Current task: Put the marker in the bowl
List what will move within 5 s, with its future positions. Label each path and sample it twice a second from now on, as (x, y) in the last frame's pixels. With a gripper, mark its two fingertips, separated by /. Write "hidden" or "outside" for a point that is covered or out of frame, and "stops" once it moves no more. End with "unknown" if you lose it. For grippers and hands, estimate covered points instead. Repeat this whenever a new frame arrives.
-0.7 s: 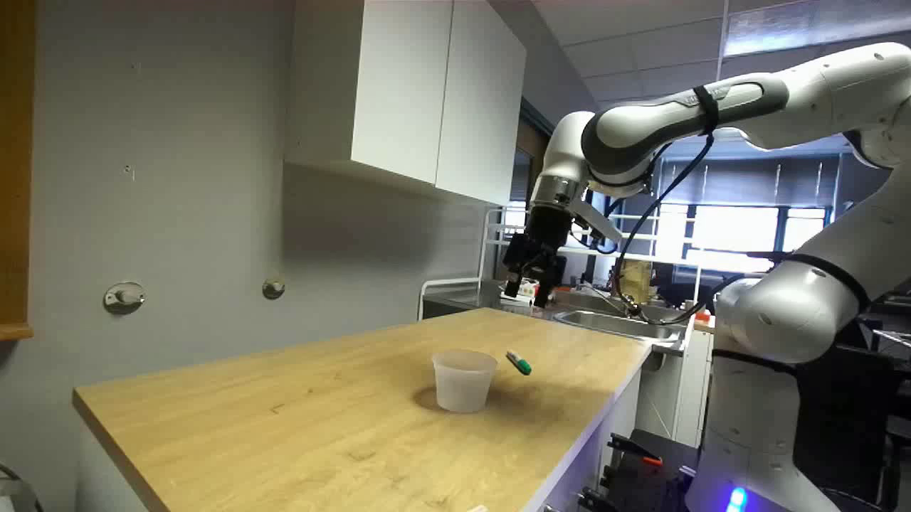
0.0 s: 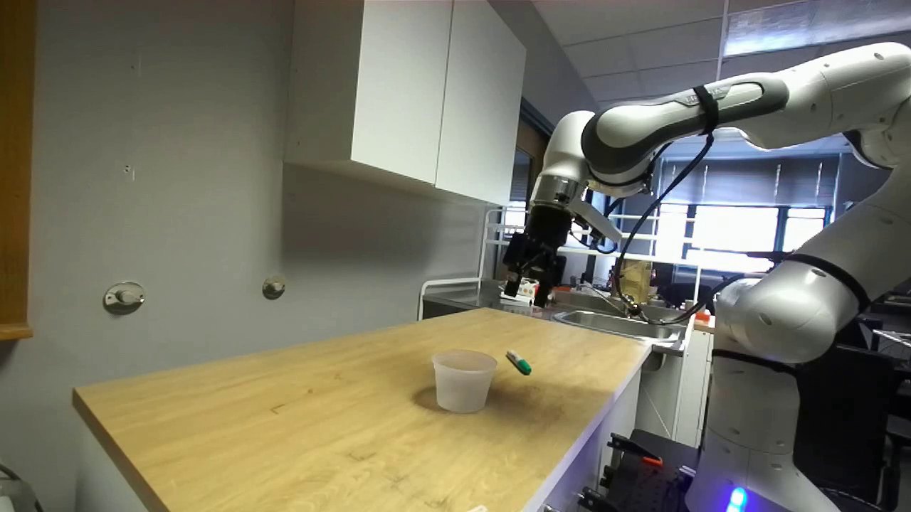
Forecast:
green marker: (518, 363) (518, 363) (518, 363) (518, 363) (518, 363) (518, 363) (518, 363) (514, 359) (494, 340) (470, 313) (460, 318)
gripper: (537, 305)/(511, 296) (536, 308)/(509, 299) (528, 315)/(497, 307) (534, 330)/(501, 325) (539, 342)/(505, 340) (534, 352)/(500, 350) (528, 359)/(499, 358) (515, 360)/(506, 359) (495, 339)/(488, 338) (468, 301)/(461, 300) (451, 302)/(444, 301)

